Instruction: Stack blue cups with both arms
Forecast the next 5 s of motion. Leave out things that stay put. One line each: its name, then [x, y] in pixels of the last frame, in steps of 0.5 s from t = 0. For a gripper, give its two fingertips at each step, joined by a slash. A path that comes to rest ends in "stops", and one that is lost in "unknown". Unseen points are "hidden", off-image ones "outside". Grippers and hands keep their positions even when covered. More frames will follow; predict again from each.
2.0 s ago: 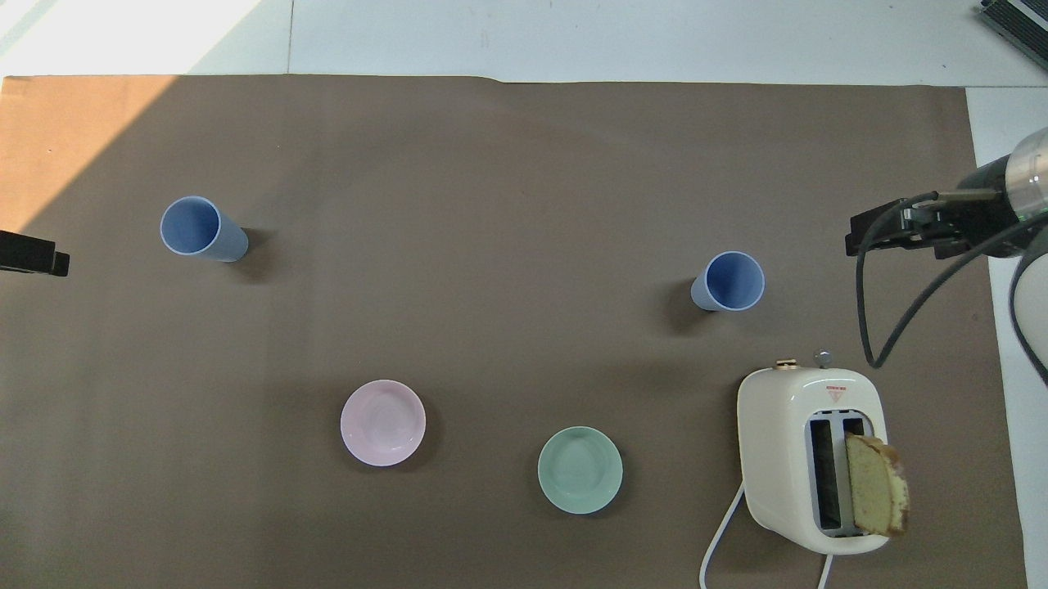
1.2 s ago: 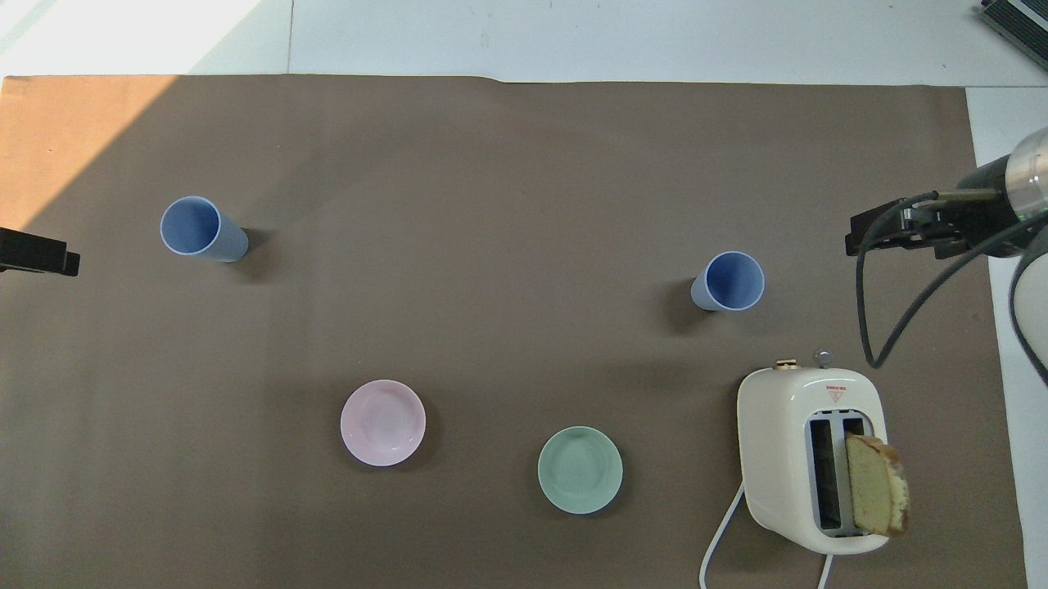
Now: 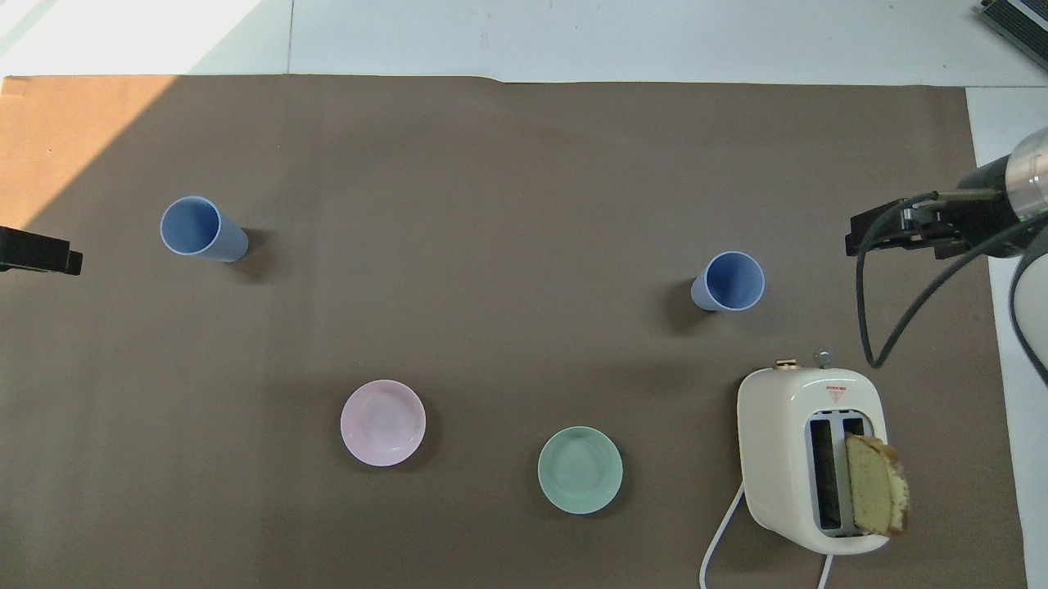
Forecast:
blue cup: [203, 229] [203, 229] [203, 229] [203, 229] [203, 229] [203, 229] [204, 231] [229, 234] [346, 242] [466, 282] [500, 304]
robot's left gripper: [70, 262]/outside [80, 249]/outside [105, 243]/[19, 239] [139, 237]/[61, 233] [172, 235]/[101, 232] [181, 226]/[118, 226] [181, 230]/[150, 230] [179, 231]/[175, 230] [316, 236]/[313, 236] [448, 280]/[444, 280] [482, 294]/[453, 290]

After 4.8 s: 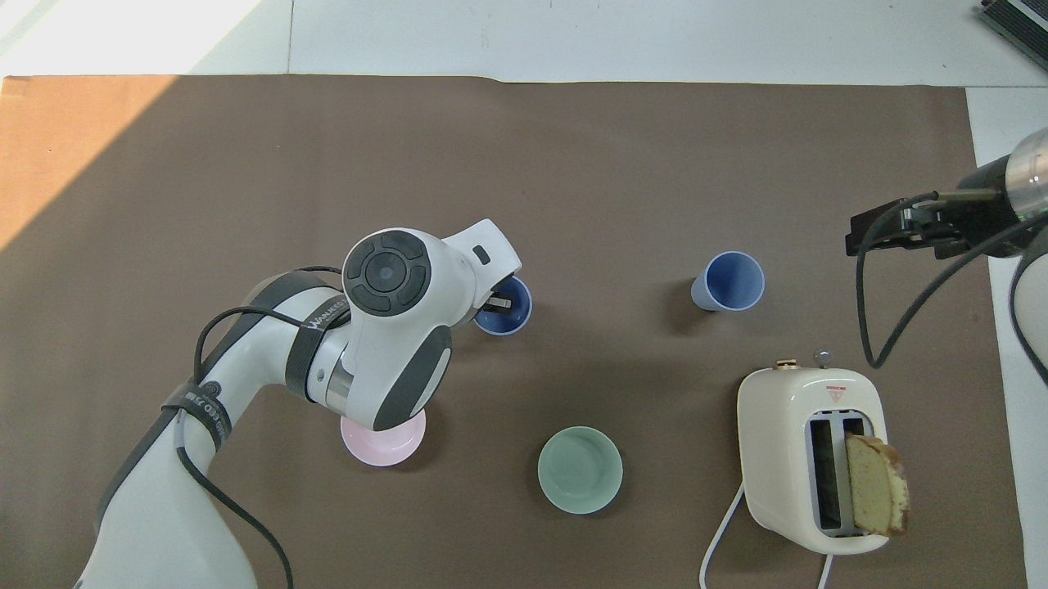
blue cup: [729, 281] [729, 281] [729, 281] [729, 281] [729, 281] [728, 281] [717, 279] [650, 258] [541, 267] [502, 282] [499, 291]
robot's left gripper: [477, 299]/[470, 298] [460, 271]/[405, 266] [319, 249]/[250, 244] [161, 239]/[78, 237] [33, 249]/outside [44, 249]/outside stops
robot's right gripper: [932, 250]/[852, 246] [932, 250]/[852, 246] [922, 234]/[844, 230] [831, 257]/[768, 255] [783, 273]/[725, 270] [758, 278]/[726, 278] [734, 279]/[732, 279] [693, 253]/[690, 253] [568, 272]/[565, 272] [534, 286]/[531, 285] [533, 292]/[531, 292]

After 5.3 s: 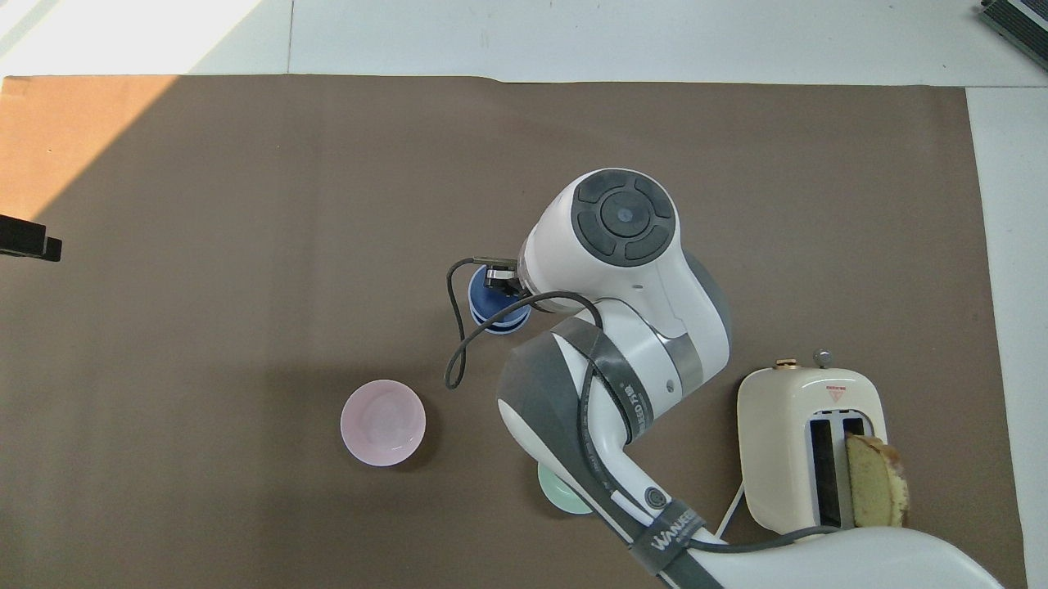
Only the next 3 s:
robot's right gripper: [539, 295]/[525, 292] [585, 286]/[519, 273] [775, 223]/[698, 235] [930, 234]/[845, 239] [963, 253]/[881, 248] [923, 276]/[840, 272] [931, 276]/[848, 271]

